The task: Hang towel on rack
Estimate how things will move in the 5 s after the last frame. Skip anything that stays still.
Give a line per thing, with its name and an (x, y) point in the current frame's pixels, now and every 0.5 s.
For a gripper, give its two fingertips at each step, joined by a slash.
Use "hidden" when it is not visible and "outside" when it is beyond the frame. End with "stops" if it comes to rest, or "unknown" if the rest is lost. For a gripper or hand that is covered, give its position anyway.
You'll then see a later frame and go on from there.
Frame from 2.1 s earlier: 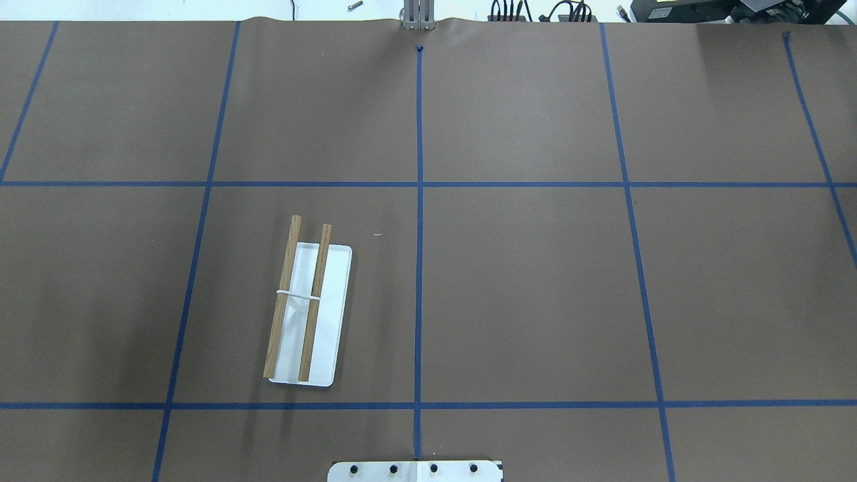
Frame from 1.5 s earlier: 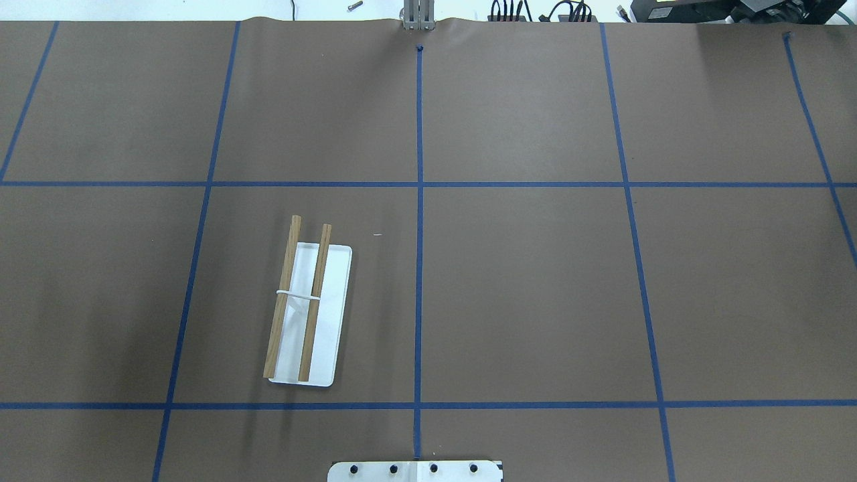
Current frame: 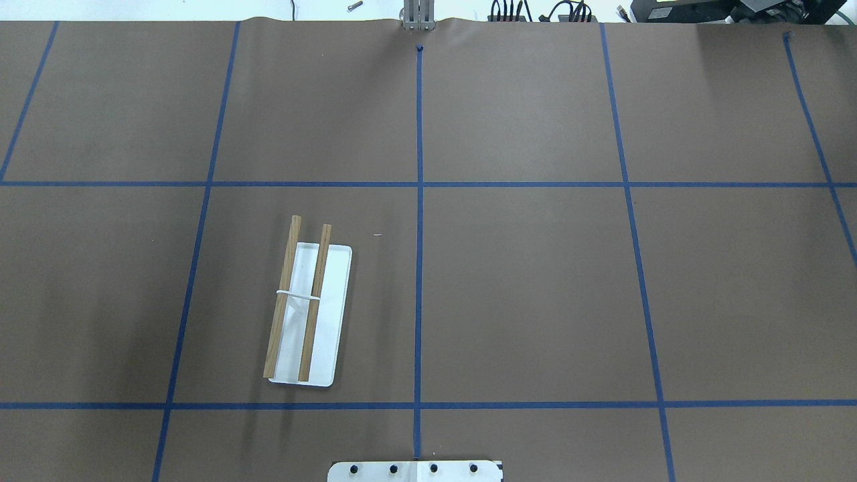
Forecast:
blue towel: hidden hidden (770, 73) (636, 78) (528, 100) (437, 137) (357, 168) (324, 173) (310, 176) (312, 180) (317, 187)
robot's left gripper: outside outside outside outside outside (77, 79)/(120, 62) (188, 89)/(233, 56) (253, 124)/(300, 90) (283, 147)/(331, 114) (304, 153)/(335, 133) (305, 153)/(335, 133)
robot's right gripper: outside outside (823, 46)/(824, 45) (670, 57)/(671, 57) (520, 82)/(521, 82) (415, 114)/(417, 114) (346, 144)/(348, 145) (306, 156)/(308, 157) (287, 154)/(289, 154) (286, 160)/(288, 161) (291, 173)/(293, 173)

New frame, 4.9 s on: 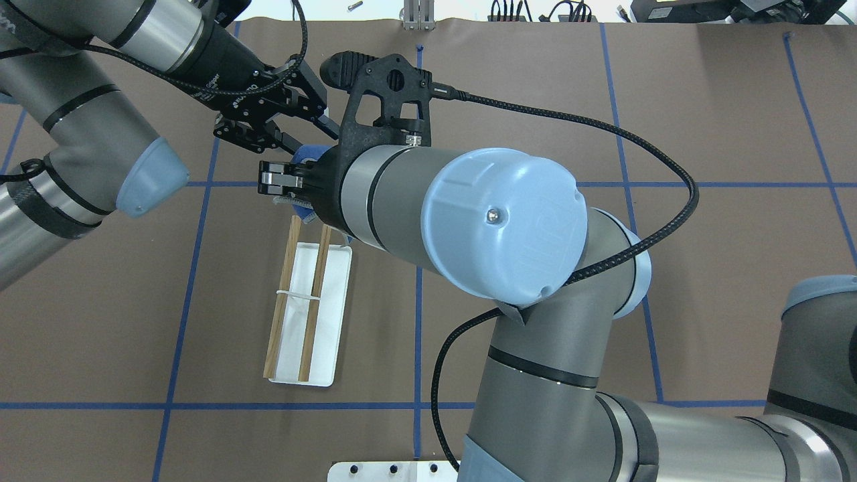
blue towel: (317, 187) (315, 187) (312, 188) (315, 188) (318, 189) (326, 190) (335, 190) stops
robot's left gripper: (305, 153)/(335, 133) (307, 152)/(333, 135) (305, 153)/(333, 135) (318, 149)/(328, 143) (324, 146)/(324, 146) (317, 149)/(326, 143) (292, 157)/(338, 125) (301, 165)/(348, 131) (317, 172)/(352, 147) (337, 162)/(338, 161) (337, 161)/(338, 161)
robot's right gripper: (291, 172)/(293, 172) (286, 171)/(288, 171) (283, 168)/(285, 168) (288, 170)/(290, 170) (291, 171)/(293, 171) (303, 171)/(305, 171) (315, 167)/(317, 167) (321, 155)/(323, 156) (321, 154)/(323, 154) (322, 155)/(324, 155) (316, 167)/(327, 168)

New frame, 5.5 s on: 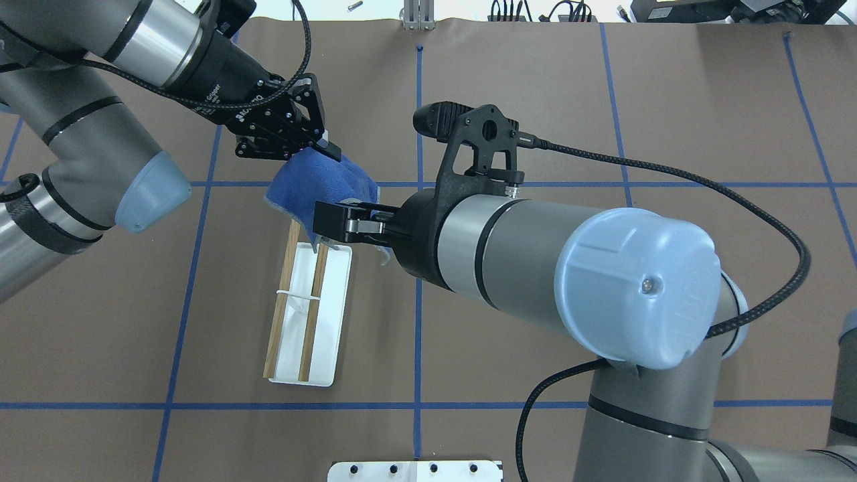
blue towel: (323, 197) (309, 204) (313, 230) (316, 272) (308, 280) (298, 265) (294, 257) (296, 255) (304, 254) stops
robot's left gripper: (335, 158)/(336, 157) (324, 160)/(325, 159) (320, 179)/(321, 179) (337, 239)/(338, 239) (324, 245)/(325, 245) (309, 230)/(310, 230) (296, 223)/(297, 223) (286, 227)/(289, 227) (273, 215)/(303, 211) (252, 148)/(294, 140) (172, 105)/(217, 110)
robot's right gripper: (324, 209)/(384, 214) (401, 204)/(467, 206) (477, 173)/(533, 170) (532, 142)/(585, 134) (574, 120)/(625, 106) (588, 115)/(638, 100) (589, 113)/(639, 99) (590, 112)/(640, 98) (593, 106)/(644, 93) (616, 92)/(667, 80) (711, 81)/(761, 67)

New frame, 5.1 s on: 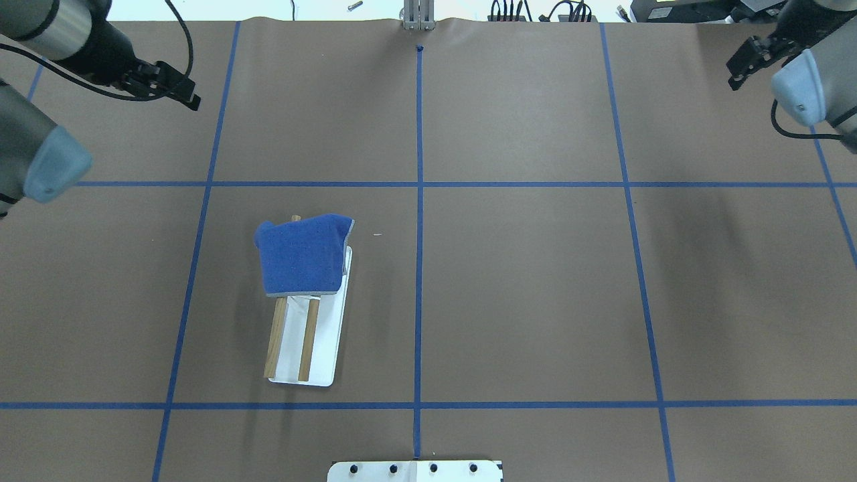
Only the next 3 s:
robot's left gripper: (153, 99)/(200, 107) (2, 81)/(52, 102) outside outside outside stops
robot's right gripper: (729, 84)/(779, 69) (834, 116)/outside outside outside outside outside outside

